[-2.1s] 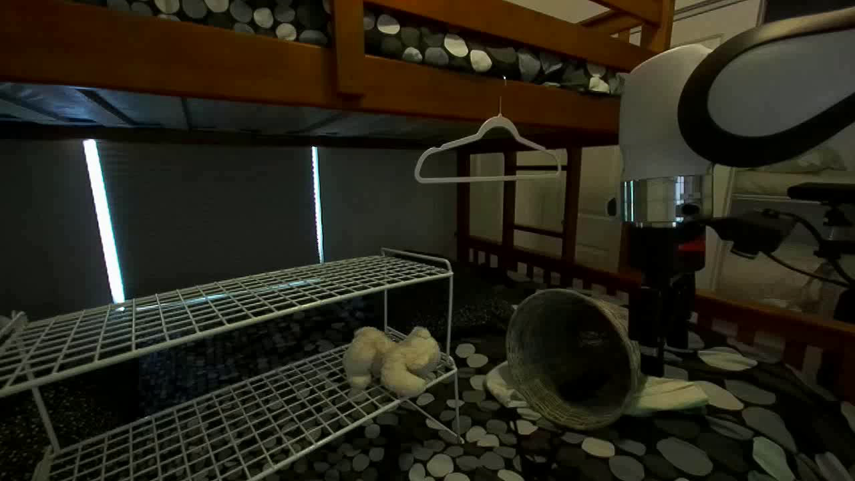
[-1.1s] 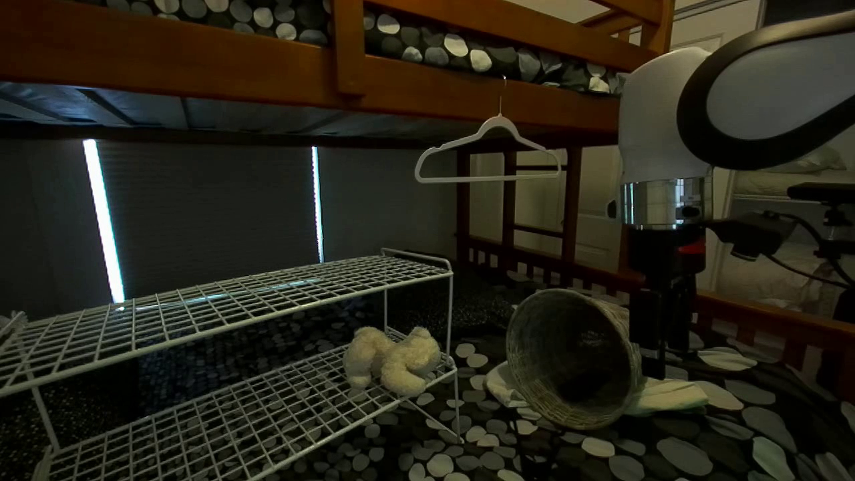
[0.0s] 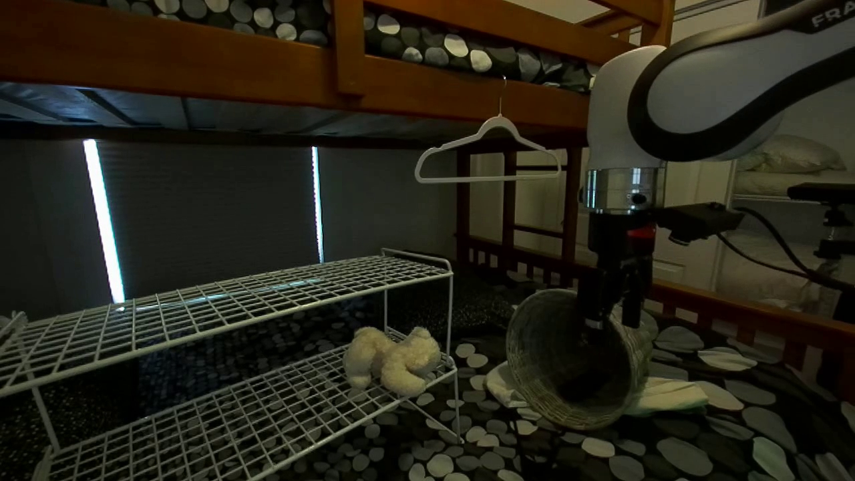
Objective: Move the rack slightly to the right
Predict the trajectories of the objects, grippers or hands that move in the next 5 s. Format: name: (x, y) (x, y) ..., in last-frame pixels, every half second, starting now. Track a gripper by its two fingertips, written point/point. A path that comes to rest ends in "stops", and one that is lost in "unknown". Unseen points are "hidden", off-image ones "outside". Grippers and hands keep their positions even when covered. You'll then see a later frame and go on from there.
gripper: (629, 326)/(599, 344) (587, 303)/(556, 321) (571, 270)/(535, 284) (533, 241)/(492, 250) (516, 239)/(475, 247) (513, 236)/(469, 244) (495, 237)/(449, 243) (486, 247)/(442, 248) (464, 257)/(424, 249) (454, 270)/(419, 256) (453, 288)/(420, 270)

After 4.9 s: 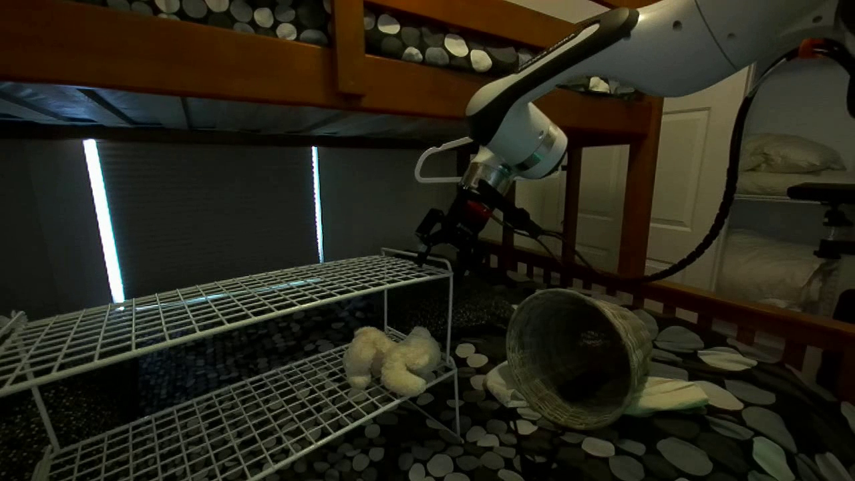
white wire rack: (238, 363) (238, 363) (238, 363) (238, 363) (238, 363) (238, 363) (240, 362) (244, 361) (247, 360) (266, 357) (292, 357)
cream teddy bear: (391, 359) (391, 359) (391, 359) (391, 359) (391, 359) (391, 359) (394, 358) (396, 357) (399, 356) (416, 354) (438, 354)
gripper: (453, 285)/(421, 268) (449, 287)/(418, 268) (425, 286)/(401, 257) (420, 293)/(406, 257) (414, 284)/(408, 256) (409, 276)/(409, 269) (410, 275)/(410, 271) (408, 270)/(409, 265) (414, 270)/(414, 266) (431, 269)/(431, 266) (456, 271)/(456, 268)

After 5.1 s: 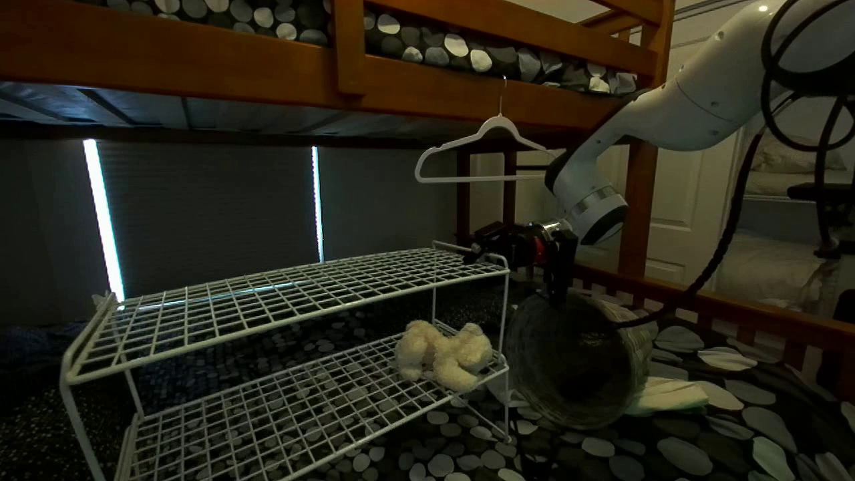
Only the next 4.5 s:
white wire rack: (299, 357) (325, 354) (340, 353) (348, 354) (350, 357) stops
cream teddy bear: (444, 354) (463, 353) (476, 353) (482, 354) stops
gripper: (462, 270)/(462, 267) (482, 270)/(482, 266) (495, 270)/(495, 267) (502, 270)/(502, 263) (505, 275)/(506, 243) (517, 283)/(513, 238) (526, 284)/(515, 240) (534, 282)/(516, 244) (570, 246)/(534, 214) (585, 192)/(537, 173)

